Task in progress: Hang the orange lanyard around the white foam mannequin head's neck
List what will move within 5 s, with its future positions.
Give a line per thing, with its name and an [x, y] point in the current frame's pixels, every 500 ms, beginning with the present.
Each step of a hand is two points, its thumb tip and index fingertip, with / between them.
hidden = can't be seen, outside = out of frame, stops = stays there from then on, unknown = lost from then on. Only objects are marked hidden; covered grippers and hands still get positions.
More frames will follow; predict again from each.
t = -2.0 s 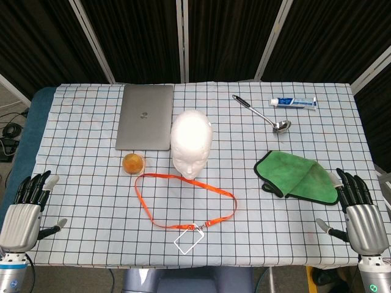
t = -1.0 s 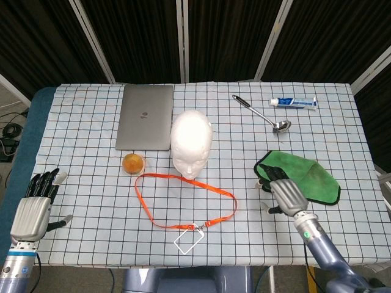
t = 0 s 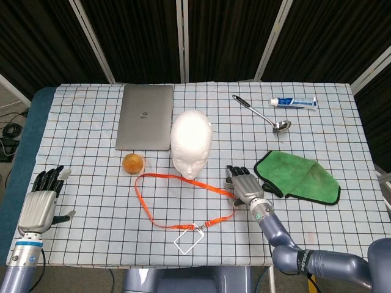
orange lanyard with badge holder: [186, 209] [187, 210] [188, 211] [188, 211] [188, 211] [188, 211] [188, 211] [188, 212] [186, 211] [181, 200] [181, 172]
left: [75, 212]/[70, 170] [76, 211]/[72, 170] [81, 211]/[78, 170] [111, 189]/[119, 158] [144, 178]/[151, 162] [156, 179]/[162, 171] [157, 180]/[160, 175] [157, 179]/[159, 177] [152, 176]/[153, 176] [140, 170]/[142, 168] [135, 151]/[137, 148]
right: [231, 199]/[225, 186] [232, 201]/[226, 191] [232, 201]/[229, 197] [233, 203]/[231, 200] [233, 204]/[230, 201] [233, 205]/[230, 201] [233, 205]/[230, 201] [233, 205]/[230, 201] [226, 203]/[223, 200] [214, 189]/[214, 186] [215, 171]/[215, 167]

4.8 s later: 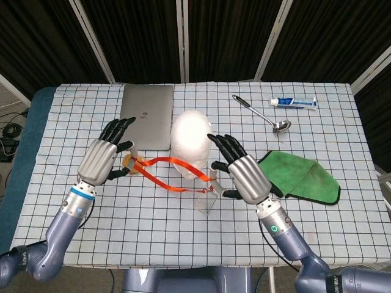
orange lanyard with badge holder: [178, 179] [184, 162] [188, 146] [191, 138] [192, 144] [193, 154] [193, 154] [193, 154] [193, 154] [193, 155] [194, 159]
left: [133, 159]/[136, 157] [138, 138]/[140, 136] [142, 120]/[144, 117] [147, 111]/[150, 102] [150, 116]/[151, 88] [139, 129]/[134, 85] [104, 156]/[99, 110] [74, 185]/[66, 141] [67, 193]/[57, 150] [67, 192]/[58, 149] [68, 193]/[60, 150]
right: [212, 181]/[213, 178] [219, 155]/[220, 151] [226, 134]/[227, 130] [232, 121]/[234, 116] [236, 117]/[239, 96] [252, 128]/[252, 91] [269, 157]/[258, 132] [249, 189]/[233, 170] [223, 192]/[207, 176] [220, 191]/[205, 175] [221, 201]/[206, 189]

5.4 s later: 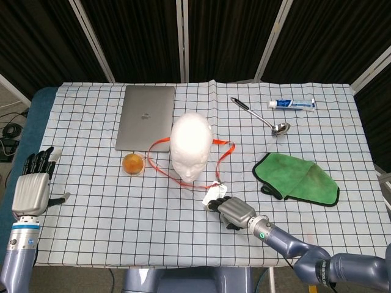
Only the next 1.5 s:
left: [70, 193]/[61, 150] [70, 194]/[62, 151] [69, 195]/[60, 153] [65, 206]/[57, 162]
right: [222, 217]/[206, 208] [230, 233]/[212, 226] [240, 234]/[219, 224] [290, 215]/[276, 187]

